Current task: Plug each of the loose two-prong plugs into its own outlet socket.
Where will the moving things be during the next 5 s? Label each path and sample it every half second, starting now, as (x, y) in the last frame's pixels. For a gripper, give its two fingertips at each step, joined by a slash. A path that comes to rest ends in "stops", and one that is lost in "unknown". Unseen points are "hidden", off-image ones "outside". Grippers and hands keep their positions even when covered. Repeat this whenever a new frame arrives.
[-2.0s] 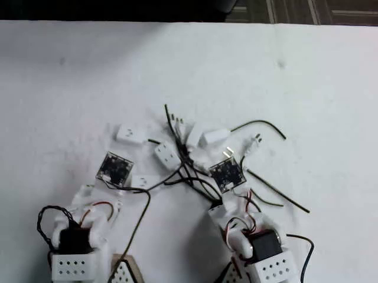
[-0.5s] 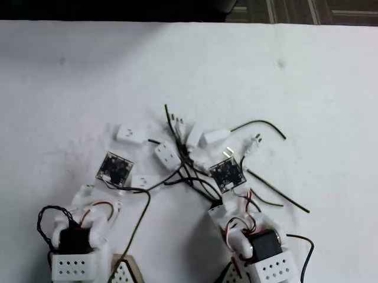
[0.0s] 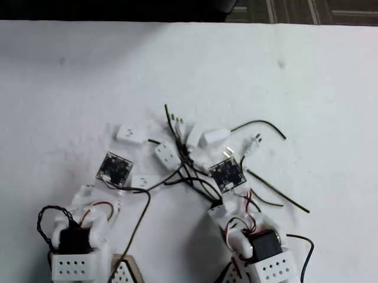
white two-prong plug with black cord: (202, 160) (202, 160) (202, 160) (202, 160) (202, 160) (202, 160) (204, 163) (206, 165) (206, 165) (213, 163) hidden
right gripper: (214, 192)/(221, 188) (214, 192)/(221, 188) (229, 165)/(238, 162) (219, 165)/(230, 158) (202, 167)/(217, 155) (197, 168)/(212, 155) (200, 168)/(212, 158) (202, 169)/(210, 161) (202, 169)/(210, 161) (209, 166)/(217, 159) (215, 161)/(224, 154)

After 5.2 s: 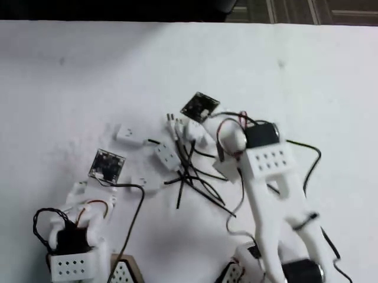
white socket with curved black cord: (146, 183) (146, 183) (146, 183) (146, 183) (146, 183) (144, 182) (141, 179) hidden hidden (122, 205) (120, 202)
white multi-hole socket with straight black cord: (168, 156) (168, 156) (168, 156) (168, 156) (168, 156) (166, 157) (166, 152) (181, 126) (196, 99) stops
white socket with black cord: (193, 129) (191, 126) (191, 126) (191, 126) (191, 126) (191, 126) (188, 125) (175, 117) (162, 110) stops
left gripper: (99, 179)/(106, 181) (94, 159)/(102, 162) (99, 143)/(107, 149) (115, 147)/(121, 160) (138, 166)/(140, 187) (141, 171)/(144, 190) (138, 165)/(141, 181) (137, 138)/(143, 152) (135, 110)/(145, 124) (126, 119)/(142, 142) (122, 155)/(136, 179)
right gripper: (218, 159)/(226, 152) (227, 162)/(235, 156) (226, 158)/(235, 152) (221, 158)/(230, 152) (221, 158)/(230, 153) (223, 157)/(232, 152) (226, 156)/(235, 152) stops

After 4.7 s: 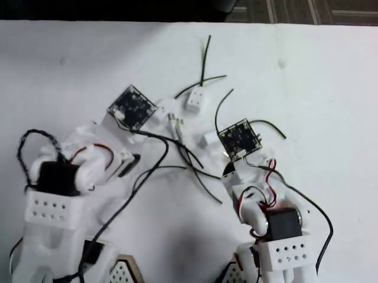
white socket with curved black cord: (122, 205) (119, 199) (121, 196) (123, 189) hidden hidden (145, 163) (148, 165) (148, 165) (143, 151) (143, 149)
left gripper: (124, 127)/(141, 155) (121, 173)/(133, 196) (121, 179)/(133, 198) (122, 180)/(130, 194) (141, 168)/(148, 181) (150, 147)/(160, 160) (130, 133)/(157, 155) (128, 159)/(148, 183) (133, 156)/(148, 181) (139, 146)/(148, 164) (141, 145)/(149, 162)

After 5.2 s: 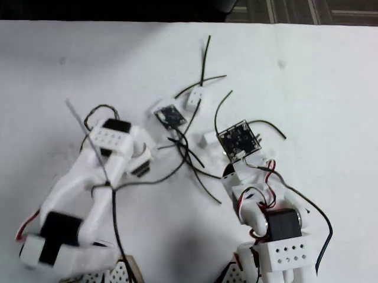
white two-prong plug with black cord: hidden hidden hidden hidden hidden (181, 156) (163, 169) (169, 177) (174, 177) (162, 159) (139, 159)
white socket with curved black cord: (144, 152) (158, 180) (154, 185) (148, 181) (145, 183) stops
left gripper: (141, 147)/(149, 166) (155, 175)/(161, 192) (151, 178)/(160, 202) (136, 157)/(151, 179) (128, 142)/(152, 158) (122, 131)/(153, 143) (127, 140)/(157, 152) (139, 149)/(164, 167) (144, 154)/(162, 179) (63, 142)/(93, 140) (39, 156)/(68, 149)
right gripper: (226, 159)/(235, 154) (226, 159)/(235, 154) (226, 159)/(235, 154) (226, 159)/(235, 154) (203, 160)/(212, 154) (179, 163)/(187, 156) (163, 177)/(170, 169) (165, 183)/(172, 175) (167, 183)/(175, 176) (154, 168)/(164, 160) (136, 166)/(145, 159)

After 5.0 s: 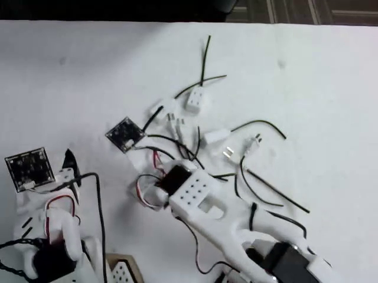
white two-prong plug with black cord: (139, 159) (138, 159) (136, 160) (136, 165) (136, 169) (137, 169) (139, 172) (141, 174) (137, 168) (128, 163) (123, 156)
white socket with curved black cord: (144, 185) (142, 185) (141, 185) (142, 187) (144, 187) (146, 187) (148, 187) (148, 187) (146, 183) (143, 172) (140, 157)
right gripper: (136, 166)/(145, 159) (136, 166)/(144, 159) (134, 167)/(142, 160) (133, 172)/(142, 164) (133, 175)/(141, 167) (134, 174)/(142, 166) (138, 177)/(144, 168) (141, 180)/(144, 169) (139, 177)/(138, 161) (137, 168)/(135, 148) (146, 132)/(154, 115)

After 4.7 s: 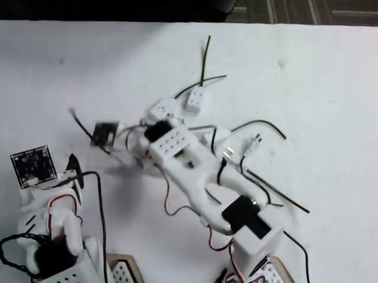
white two-prong plug with black cord: (124, 162) (123, 152) (123, 152) (125, 146) (117, 144) (109, 144) (121, 109) hidden hidden (236, 55) (236, 60)
white socket with curved black cord: (142, 165) (139, 151) (139, 151) (141, 146) (137, 147) (127, 158) (127, 130) hidden hidden (236, 70) (234, 73)
right gripper: (137, 162)/(136, 141) (152, 113)/(165, 97) (145, 132)/(153, 111) (133, 151)/(132, 131) (124, 153)/(119, 140) (114, 152)/(111, 141) (123, 117)/(121, 107) (181, 85)/(185, 76) (226, 64)/(237, 56) (208, 75)/(224, 67) (185, 86)/(206, 80)

